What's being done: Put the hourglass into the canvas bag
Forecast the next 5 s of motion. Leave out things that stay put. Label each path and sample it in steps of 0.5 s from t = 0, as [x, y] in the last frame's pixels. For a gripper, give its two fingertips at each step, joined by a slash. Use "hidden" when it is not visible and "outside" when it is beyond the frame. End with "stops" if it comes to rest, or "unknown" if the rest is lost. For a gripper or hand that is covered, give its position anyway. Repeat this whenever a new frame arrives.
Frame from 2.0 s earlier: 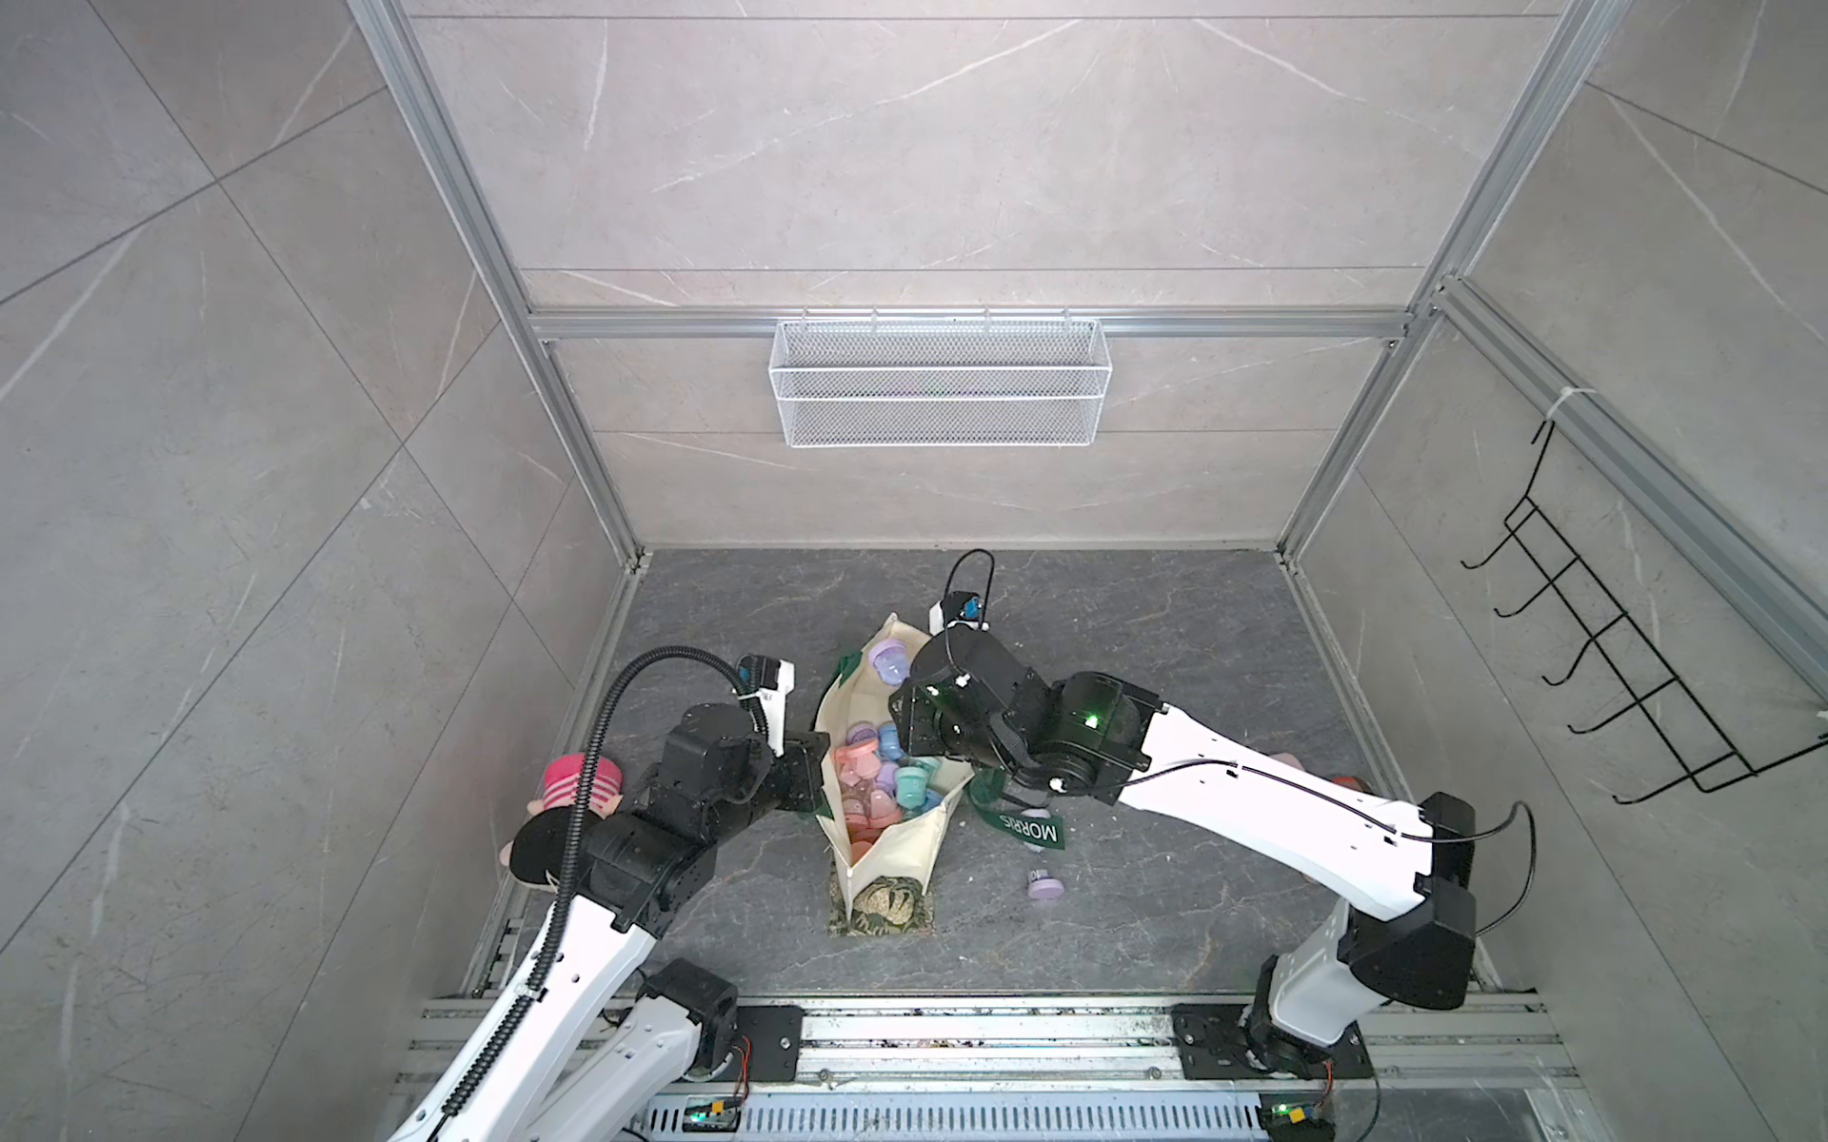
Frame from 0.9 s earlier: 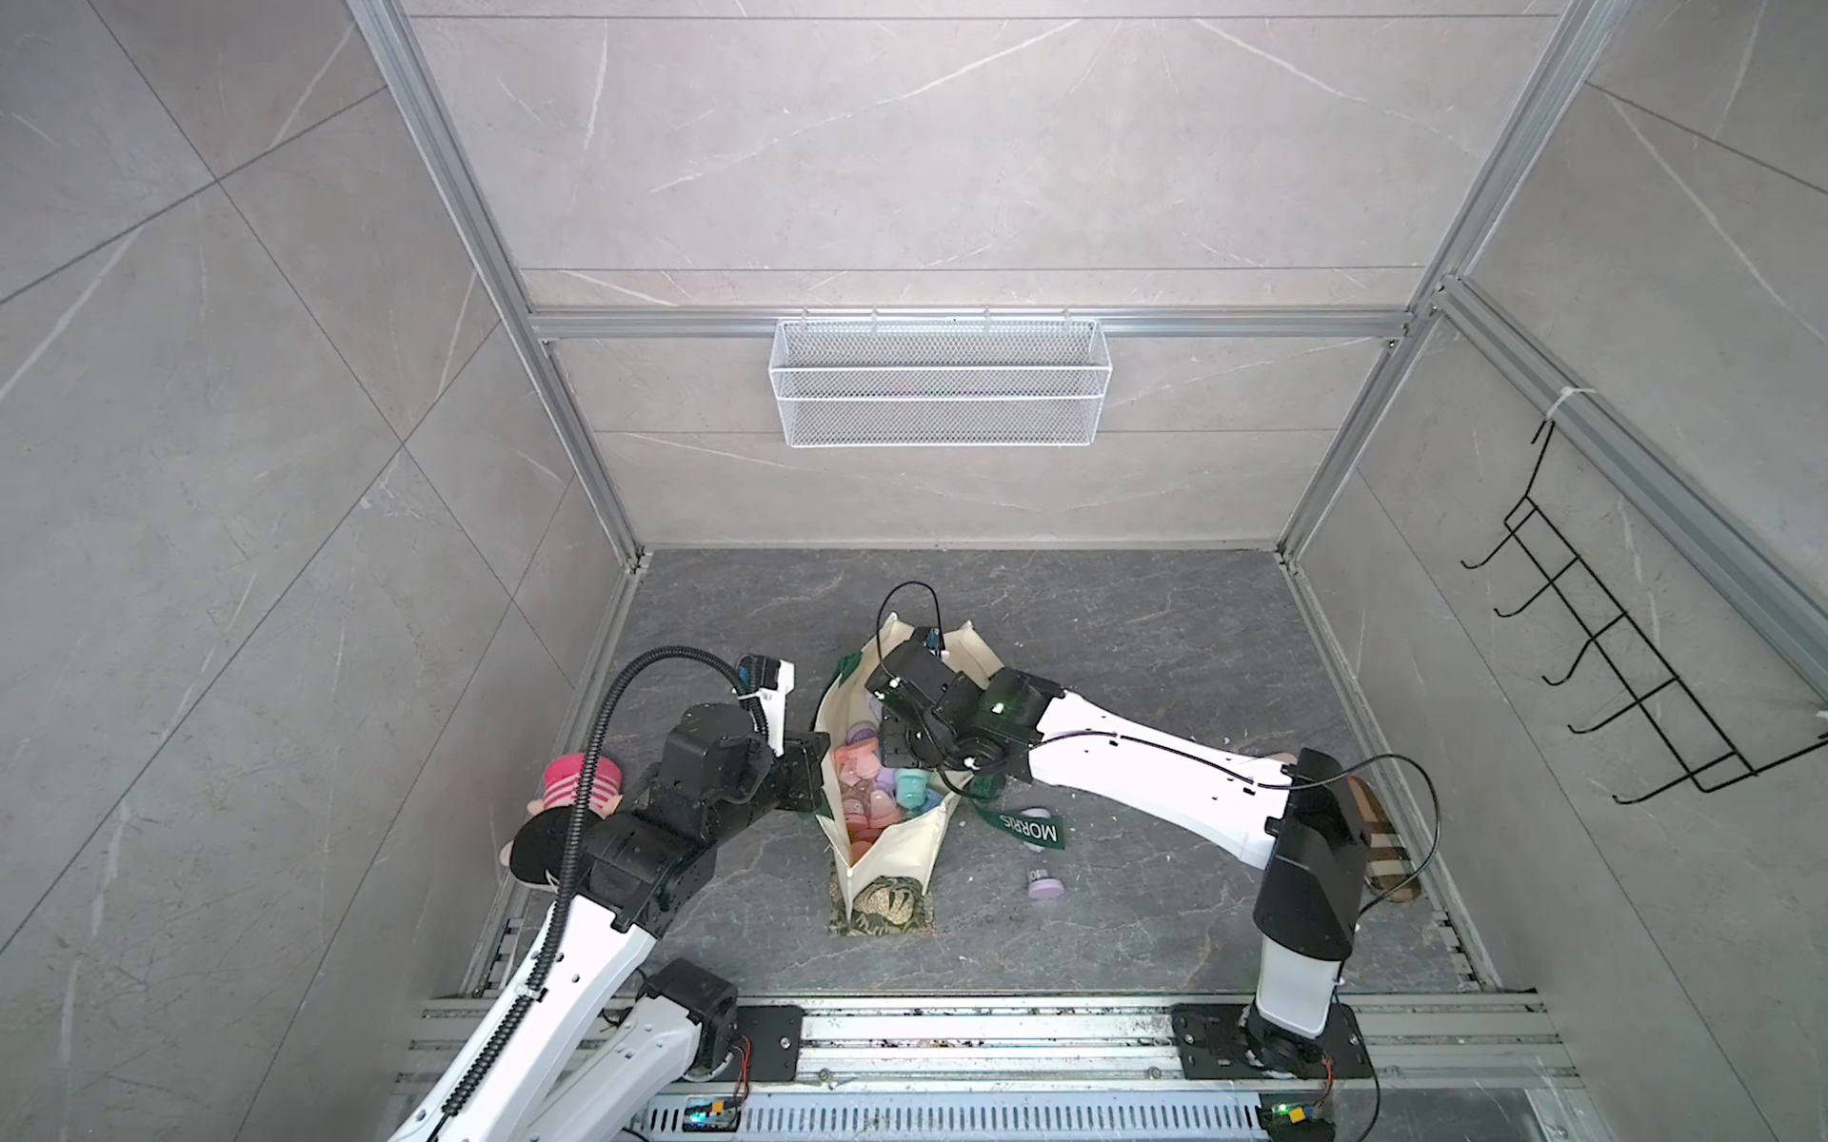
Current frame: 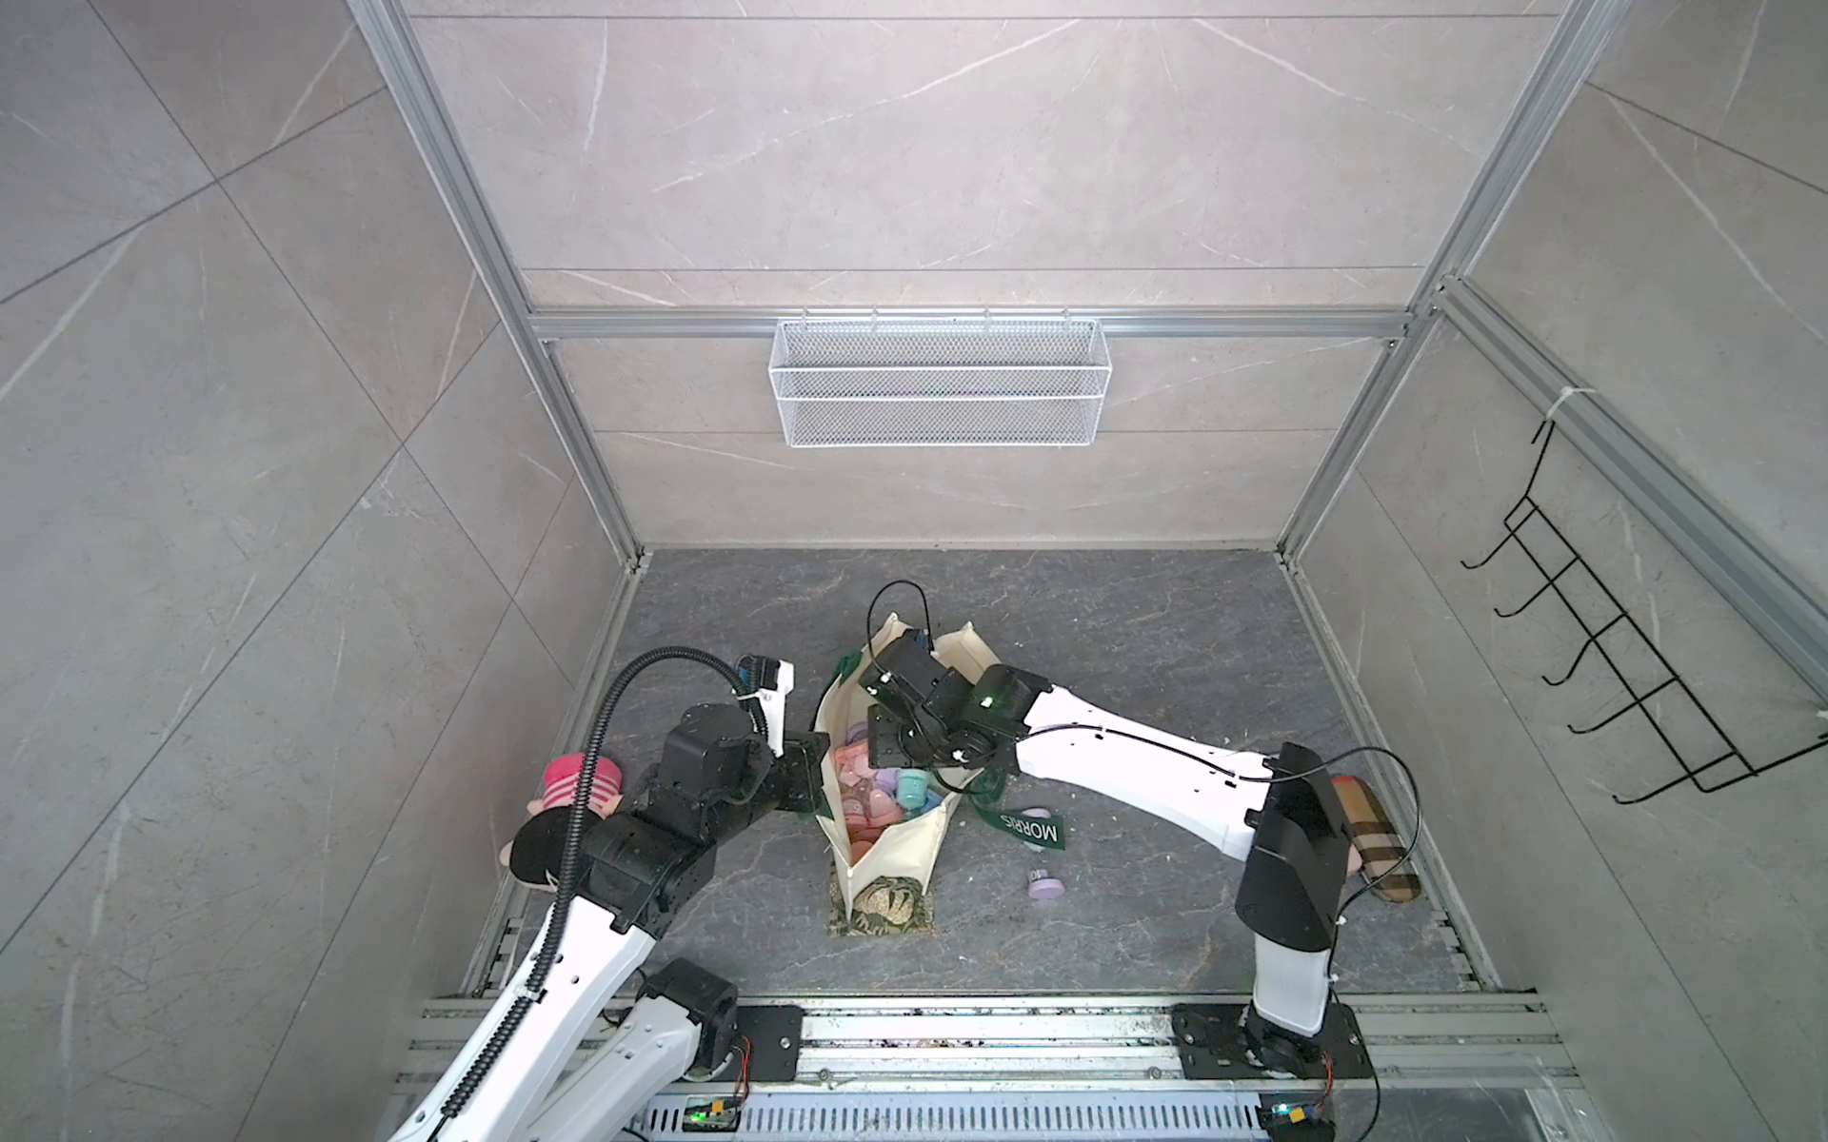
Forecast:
purple hourglass: [1045, 885] [1045, 885] [1045, 885] [1045, 885] hidden hidden hidden hidden hidden hidden [1105, 724]
right gripper: [868, 748]/[900, 717] [949, 726]/[977, 695] [1048, 814]/[1077, 786] [1033, 877]/[1067, 857] [1013, 901]/[1060, 894] [1014, 898]/[1063, 893] [1021, 896]/[1062, 890] [1026, 895]/[1060, 887] [1030, 879]/[1064, 870] [1057, 833]/[1086, 819] [1095, 745]/[1122, 727]

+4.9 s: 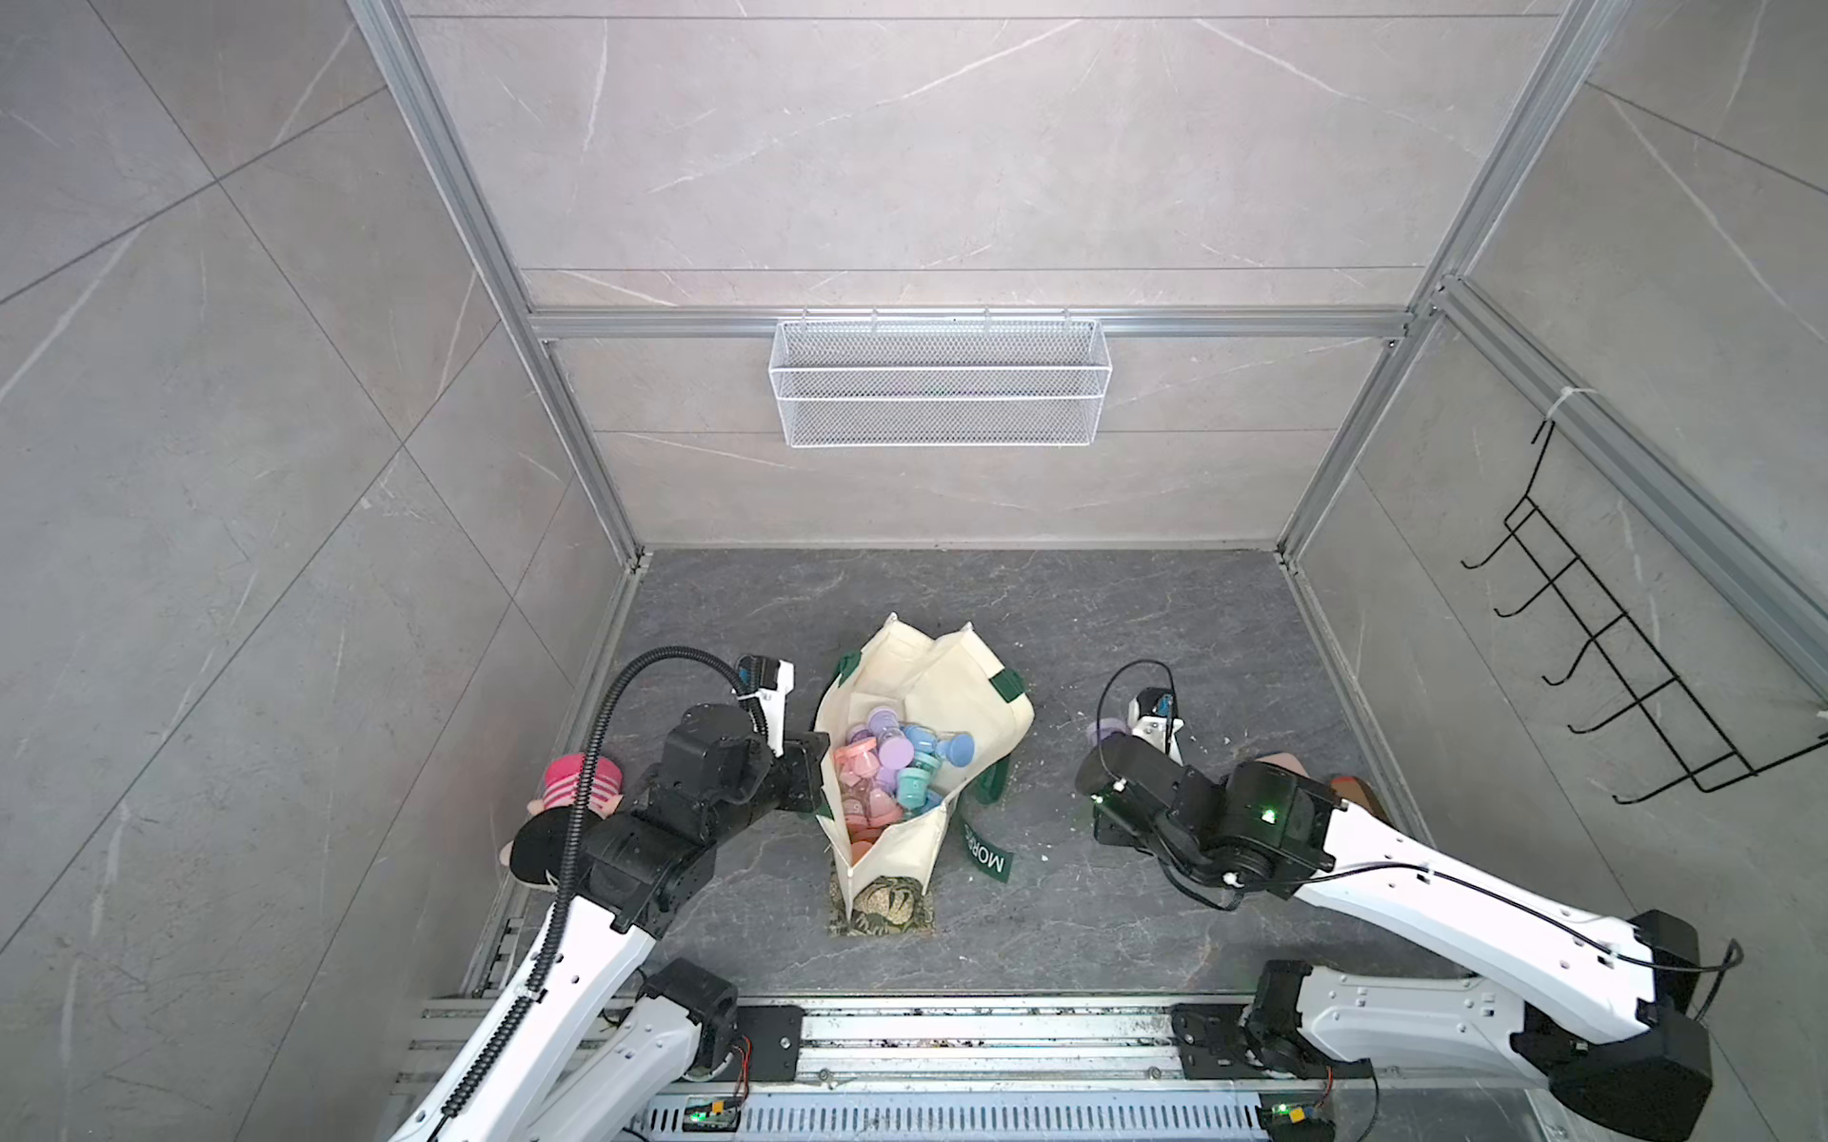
purple hourglass: [1108, 739] [1077, 671] [993, 645] [912, 674] [871, 711] hidden hidden [859, 725] stops
left gripper: [828, 751]/[828, 739] [828, 751]/[828, 739] [828, 751]/[828, 739] [828, 751]/[828, 739] [828, 751]/[828, 739] [828, 751]/[828, 739] [828, 751]/[828, 739] [830, 748]/[827, 737] [845, 700]/[811, 702] [759, 642]/[725, 633] [750, 736]/[720, 726]
right gripper: [1097, 759]/[1125, 742] [1072, 694]/[1097, 674] [988, 667]/[1013, 646] [909, 694]/[932, 671] [867, 730]/[889, 710] [859, 737]/[884, 716] [865, 737]/[898, 708] [975, 704]/[1004, 673] [1077, 732]/[1106, 701] [1166, 744]/[1198, 717] [1176, 728]/[1206, 717]

